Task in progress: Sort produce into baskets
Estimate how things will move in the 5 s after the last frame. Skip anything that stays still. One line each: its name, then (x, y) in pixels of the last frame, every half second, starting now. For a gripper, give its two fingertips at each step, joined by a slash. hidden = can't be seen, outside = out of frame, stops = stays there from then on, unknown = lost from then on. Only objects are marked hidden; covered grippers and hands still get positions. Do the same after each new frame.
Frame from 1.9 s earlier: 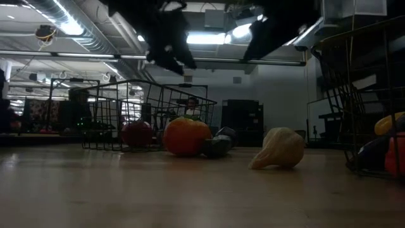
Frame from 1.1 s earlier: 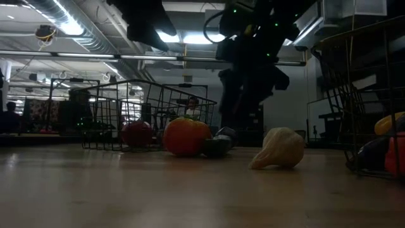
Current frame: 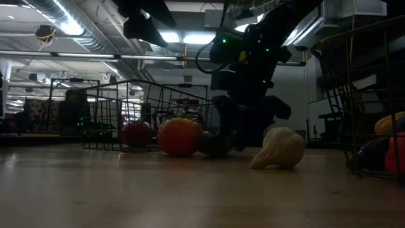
dark green cucumber: (215, 145) (238, 136) (239, 134) (239, 134) (240, 134) (245, 104) (268, 41) (339, 37) (376, 71) (382, 101) (378, 120)
robot's right gripper: (237, 144)/(220, 138) (253, 148)/(233, 143) (252, 147)/(234, 143) (246, 146)/(238, 144) (246, 145)/(238, 144) (247, 117)/(239, 118) (274, 48)/(265, 54) (369, 36)/(348, 46) outside outside outside/(401, 92)

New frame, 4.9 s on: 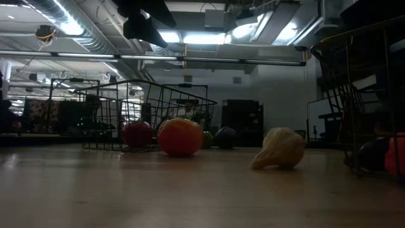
robot's left gripper: (168, 45)/(175, 26) (168, 45)/(175, 26) (168, 45)/(175, 26) (169, 44)/(175, 25) (187, 33)/(197, 8) (208, 22)/(212, 1) (221, 48)/(216, 43) (211, 80)/(199, 81) (210, 81)/(205, 77) (213, 99)/(191, 105) (201, 117)/(176, 127)
robot's right gripper: outside/(404, 91) outside/(398, 89) outside/(364, 56) (403, 30)/(353, 49) (404, 30)/(352, 49) (403, 30)/(351, 48) (389, 34)/(343, 49) (385, 35)/(340, 49) (385, 35)/(340, 49) (384, 35)/(339, 48) (378, 32)/(335, 46)

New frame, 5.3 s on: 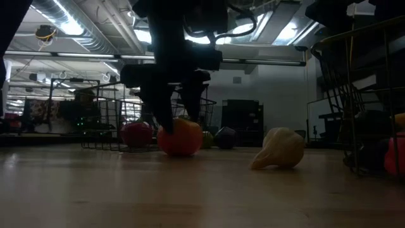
red-orange tomato: (180, 137) (180, 137) (181, 136) (190, 133) (200, 129) (211, 119) (212, 86) (184, 78) (170, 95) (155, 113) (148, 123)
robot's left gripper: (196, 121)/(172, 132) (194, 128)/(168, 139) (195, 130)/(169, 141) (194, 131)/(170, 141) (203, 130)/(188, 139) (215, 116)/(207, 124) (219, 76)/(213, 76) (184, 73)/(179, 70) (163, 92)/(161, 91) (156, 114)/(154, 117) (152, 119)/(148, 120)
robot's right gripper: (379, 32)/(335, 46) (379, 31)/(336, 46) (379, 31)/(336, 46) (379, 31)/(336, 46) (380, 32)/(336, 46) (380, 32)/(336, 46) (379, 32)/(336, 46) (379, 32)/(336, 46) (386, 31)/(339, 47) stops

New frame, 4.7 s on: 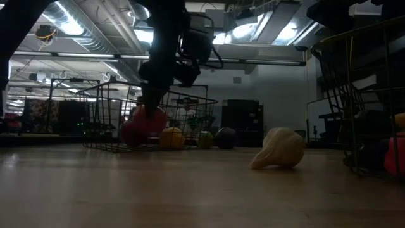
red-orange tomato: (149, 120) (147, 125) (144, 131) (143, 134) stops
robot's left gripper: (153, 117)/(151, 120) (153, 119)/(147, 119) (153, 119)/(148, 120) (158, 94)/(152, 90) (166, 47)/(162, 32) (137, 53)/(130, 38) (125, 61)/(117, 46) (122, 66)/(113, 50) (122, 66)/(114, 48) (122, 67)/(114, 49) (118, 77)/(110, 61)
robot's right gripper: (387, 32)/(340, 47) (387, 31)/(340, 47) (387, 31)/(340, 47) (386, 31)/(339, 46) (345, 41)/(316, 51) (295, 59)/(286, 66) (261, 65)/(263, 71) (242, 87)/(244, 89) (222, 110)/(223, 108) (226, 124)/(226, 121) (227, 128)/(226, 124)

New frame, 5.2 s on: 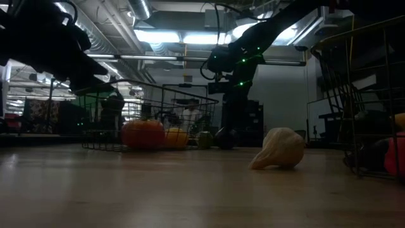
dark purple eggplant: (226, 138) (226, 138) (226, 138) (226, 138) (226, 138) (227, 138) (227, 138) (231, 133) (239, 120) (248, 107) (277, 68)
robot's left gripper: (114, 89)/(107, 73) (116, 58)/(100, 45) (106, 50)/(87, 36) (112, 56)/(96, 40) stops
robot's right gripper: (226, 128)/(226, 124) (227, 128)/(226, 125) (226, 128)/(226, 124) (224, 127)/(224, 123) (221, 126)/(221, 122) (220, 125)/(221, 122) (225, 134)/(226, 132) (226, 141)/(228, 139) (228, 140)/(230, 140) (243, 115)/(243, 115) (276, 68)/(271, 74)

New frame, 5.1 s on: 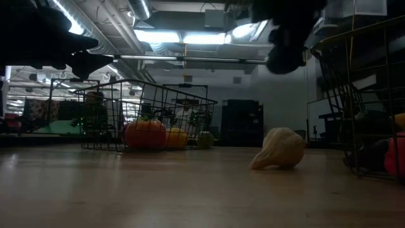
dark purple eggplant: (284, 59) (354, 22) (376, 57) (397, 92) (399, 101) (399, 114) stops
robot's right gripper: (288, 59)/(280, 67) (389, 10)/(344, 36) outside outside outside outside outside/(369, 44) (314, 33)/(297, 37) (237, 53)/(242, 60) (215, 80)/(222, 85) (201, 97)/(216, 106)

